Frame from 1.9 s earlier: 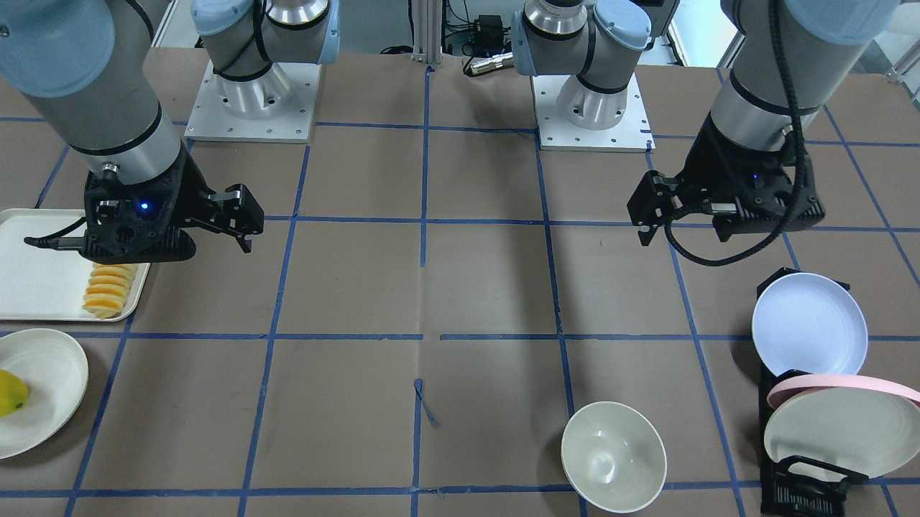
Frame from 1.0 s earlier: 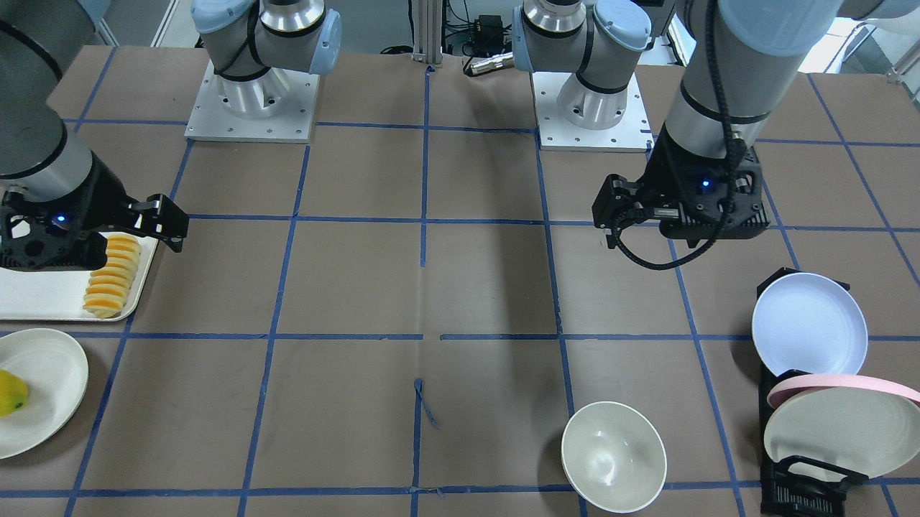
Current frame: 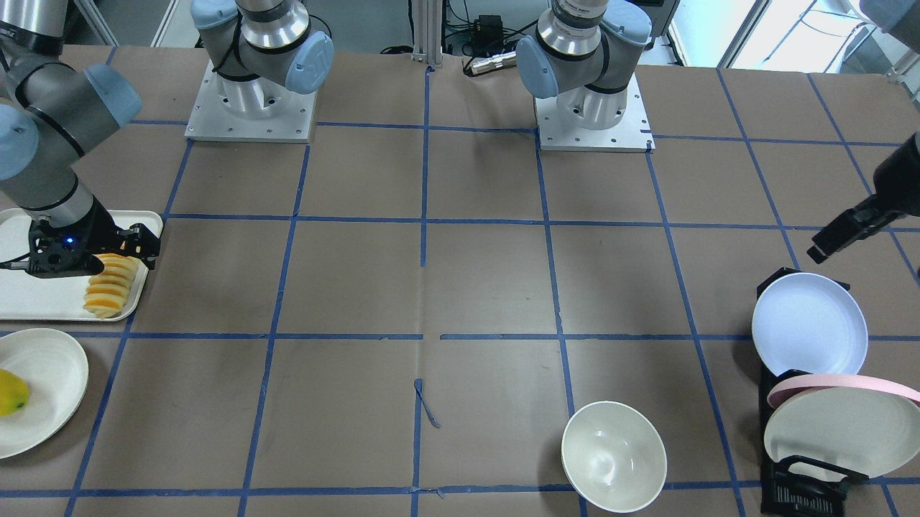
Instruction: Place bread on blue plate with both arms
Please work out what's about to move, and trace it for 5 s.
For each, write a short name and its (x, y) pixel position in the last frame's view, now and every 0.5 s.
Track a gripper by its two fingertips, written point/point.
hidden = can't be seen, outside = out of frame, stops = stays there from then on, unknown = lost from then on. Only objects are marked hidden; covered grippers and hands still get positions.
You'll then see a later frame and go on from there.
ridged bread loaf: (114, 276) (114, 276) (114, 276) (114, 276) (76, 271) (40, 265) (39, 262) (46, 258) (98, 258) (150, 258) (192, 261)
blue plate: (809, 326) (809, 326) (809, 326) (809, 326) (806, 326) (804, 326) (807, 320) (801, 312) (747, 287) (694, 263) (627, 261)
robot's left gripper: (862, 233)/(812, 259) (889, 266)/(860, 301) (888, 294)/(865, 327) (871, 306)/(853, 334) (849, 315)/(844, 323) (841, 310)/(841, 310) (845, 294)/(845, 294) (852, 282)/(852, 282) (844, 247)/(844, 247) (780, 216)/(780, 216) (670, 241)/(670, 241)
robot's right gripper: (151, 264)/(96, 268) (145, 270)/(88, 277) (141, 269)/(85, 276) (136, 268)/(89, 273) (109, 266)/(98, 267) (53, 260)/(42, 261) (43, 257)/(34, 258) (58, 253)/(49, 253) (95, 248)/(86, 249) (181, 249)/(172, 250) (200, 248)/(191, 249)

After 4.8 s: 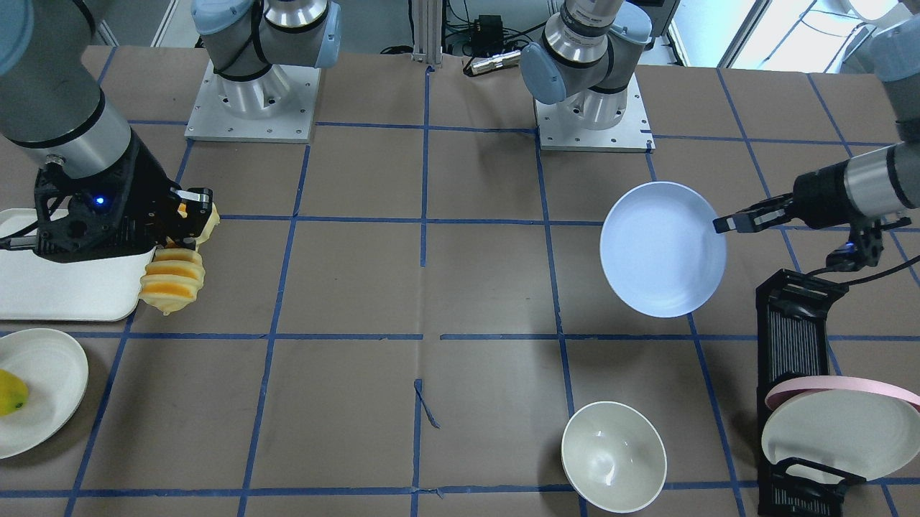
ridged bread loaf: (180, 258) (209, 264) (237, 269) (269, 278) (309, 297) (361, 314) (417, 325) (420, 328) stops
blue plate: (663, 248) (578, 278) (494, 307) (431, 329) stops
robot's left gripper: (714, 227)/(714, 227) (600, 260)/(600, 260) (506, 296)/(506, 296) (485, 310)/(482, 310) (505, 313)/(468, 317) (550, 291)/(495, 294) (598, 211)/(535, 214) (618, 195)/(551, 196) (621, 200)/(553, 198) stops
robot's right gripper: (192, 249)/(184, 250) (223, 247)/(215, 249) (262, 261)/(254, 262) (272, 263)/(264, 264) (297, 267)/(290, 268) (375, 311)/(368, 311) (427, 319)/(420, 318) (448, 324)/(403, 321) (386, 322)/(328, 319) (288, 265)/(218, 270) (268, 233)/(192, 240)

